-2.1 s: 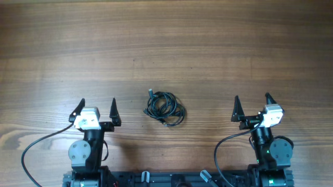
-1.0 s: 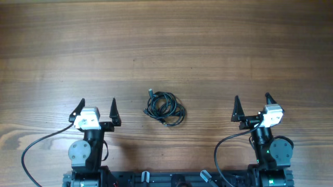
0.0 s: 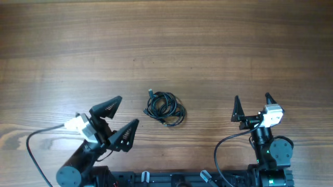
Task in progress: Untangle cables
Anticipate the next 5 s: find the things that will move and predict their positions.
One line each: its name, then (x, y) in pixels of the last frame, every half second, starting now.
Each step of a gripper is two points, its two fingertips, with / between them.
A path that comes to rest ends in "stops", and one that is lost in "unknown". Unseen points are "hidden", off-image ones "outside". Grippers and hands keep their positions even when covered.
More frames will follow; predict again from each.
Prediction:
thick black cable: (163, 108) (163, 108) (163, 108) (163, 108) (163, 108) (163, 108) (163, 108) (165, 105) (167, 102) (168, 97) (168, 96)
thin black cable: (168, 110) (168, 110) (168, 110) (168, 110) (168, 110) (168, 110) (168, 110) (172, 109) (175, 107) (177, 103) (178, 104)
coiled black cable: (162, 105) (162, 105) (162, 105) (162, 105) (162, 105) (162, 105) (162, 105) (165, 104) (167, 102) (169, 97) (169, 97)
robot's left gripper: (120, 96)/(136, 118) (108, 68)/(131, 67) (131, 99)/(152, 90) (143, 106)/(157, 103) (147, 108)/(158, 107) (146, 106)/(168, 103) (150, 107)/(162, 105) (155, 107)/(155, 107) (158, 104)/(158, 104) (160, 95)/(160, 95) (162, 97)/(163, 97)

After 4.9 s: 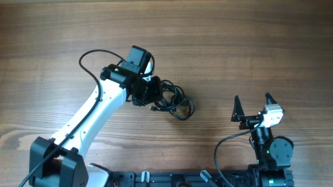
thick black cable: (169, 97) (168, 96) (168, 96) (167, 97) (166, 100) (164, 102) (165, 103) (165, 104) (173, 99) (178, 89) (177, 81)
thin black cable: (178, 104) (177, 103) (177, 103) (176, 104) (175, 105) (174, 107) (174, 108) (174, 108) (180, 106) (182, 97) (180, 89)
coiled black cable: (170, 97) (169, 96) (169, 96) (168, 98) (166, 101) (164, 103) (164, 104) (164, 104) (173, 100) (178, 92) (176, 88)
robot's left gripper: (161, 97)/(161, 97) (159, 96)/(160, 96) (160, 95)/(161, 95) (161, 98)/(162, 98) (161, 97)/(163, 97) (156, 97)/(162, 95) (135, 101)/(152, 94) (144, 100)/(149, 98) (160, 86)/(160, 86) (176, 75)/(176, 75) (177, 57)/(177, 57)
robot's right gripper: (237, 96)/(265, 94) (237, 96)/(265, 94) (237, 96)/(265, 94) (237, 96)/(262, 94) (230, 96)/(245, 92) (205, 93)/(211, 94) (214, 97)/(231, 106) (214, 97)/(231, 106) (209, 96)/(226, 104) (192, 95)/(209, 103) (193, 93)/(210, 101)

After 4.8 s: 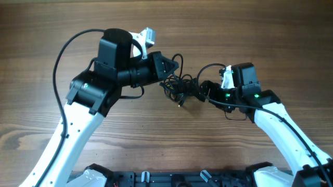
thick black cable: (178, 82) (176, 79) (179, 78) (180, 53) (178, 52) (174, 78) (180, 87) (201, 64) (200, 60) (198, 59) (193, 70)
thin black cable: (182, 90) (177, 89) (181, 100) (181, 81) (182, 70) (183, 73) (184, 75) (199, 90) (194, 95) (189, 95) (185, 88)
coiled black cable: (178, 88) (174, 88) (178, 99) (170, 97) (163, 93) (163, 93) (163, 93) (163, 93) (163, 93) (162, 93) (159, 93)
robot's left gripper: (177, 65)/(177, 65) (175, 59)/(175, 59) (183, 56)/(183, 56) (165, 26)/(165, 26) (165, 15)/(165, 15) (156, 60)/(156, 60) (170, 77)/(170, 77) (194, 52)/(194, 52) (191, 44)/(191, 44) stops
robot's right gripper: (193, 92)/(211, 101) (184, 85)/(198, 91) (196, 91)/(211, 100) (205, 94)/(221, 103) (204, 94)/(220, 103) (200, 93)/(217, 103) (194, 87)/(210, 96) (191, 85)/(205, 95) (189, 85)/(199, 92) (174, 85)/(184, 93) (175, 79)/(175, 80)

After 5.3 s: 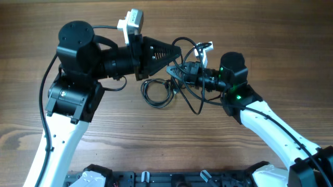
thick black cable: (190, 76) (182, 78) (183, 88) (188, 101) (193, 114) (195, 112) (196, 105) (197, 103) (193, 90) (189, 82) (204, 68)
thin black cable: (182, 84) (185, 81) (181, 85) (174, 90) (167, 96) (168, 94) (171, 89) (173, 87) (172, 86) (184, 91) (188, 92)
robot's left gripper: (179, 53)/(180, 51) (154, 80)/(168, 69) (121, 75)/(140, 59) (115, 75)/(135, 58) (134, 62)/(153, 54) (134, 75)/(154, 67) (147, 68)/(167, 68) (169, 61)/(170, 62) (147, 59)/(166, 58) (125, 64)/(144, 53) (124, 68)/(145, 56)
robot's right gripper: (167, 69)/(167, 69) (175, 55)/(175, 55) (189, 48)/(189, 49) (170, 51)/(170, 51) (166, 74)/(166, 74) (168, 57)/(168, 56) (168, 51)/(168, 51) (167, 52)/(167, 52) (172, 37)/(172, 37) (176, 40)/(176, 40) (194, 2)/(195, 2)

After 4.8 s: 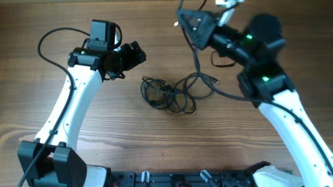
thick black cable: (185, 68) (242, 68) (278, 63) (286, 26) (270, 48) (268, 49) (267, 37) (276, 9) (278, 22) (280, 24) (281, 24)
robot's left gripper: (125, 67)/(145, 55) (128, 70)/(150, 60) (140, 70)/(164, 64) (140, 70)/(164, 64) (140, 70)/(164, 64) (140, 70)/(164, 64) (140, 70)/(164, 64) (140, 70)/(164, 64) (140, 70)/(164, 64) (140, 70)/(164, 64) (122, 73)/(144, 62)
robot's right gripper: (176, 15)/(176, 15) (263, 24)/(263, 24) (314, 18)/(314, 18) outside (295, 34)/(310, 53) (275, 56)/(286, 66) (279, 48)/(280, 48) (299, 1)/(299, 1) (282, 14)/(295, 30) (238, 24)/(251, 41) (170, 77)/(192, 76)

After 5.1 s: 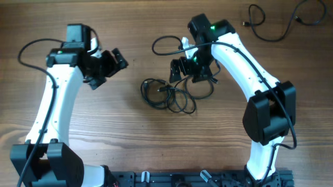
thin black cable: (188, 92) (188, 91) (187, 77) (187, 37) (190, 43) (193, 48) (193, 52) (179, 48) (173, 45) (173, 45) (180, 48)
robot's left gripper: (109, 78)/(130, 64) (99, 81)/(119, 65) (99, 81)/(119, 65) (99, 81)/(119, 65) (99, 81)/(119, 65) (99, 81)/(119, 65) (99, 81)/(119, 65) (90, 76)/(111, 60) (141, 74)/(156, 62) (161, 56)/(164, 56) (150, 57)/(169, 53)
robot's right gripper: (170, 81)/(192, 80) (184, 99)/(186, 99) (186, 80)/(186, 80) (197, 31)/(198, 31) (207, 38)/(207, 39) (204, 39)/(204, 39) (192, 26)/(193, 26) (187, 29)/(187, 29) (180, 24)/(180, 24) (175, 30)/(175, 30) (178, 28)/(178, 28)

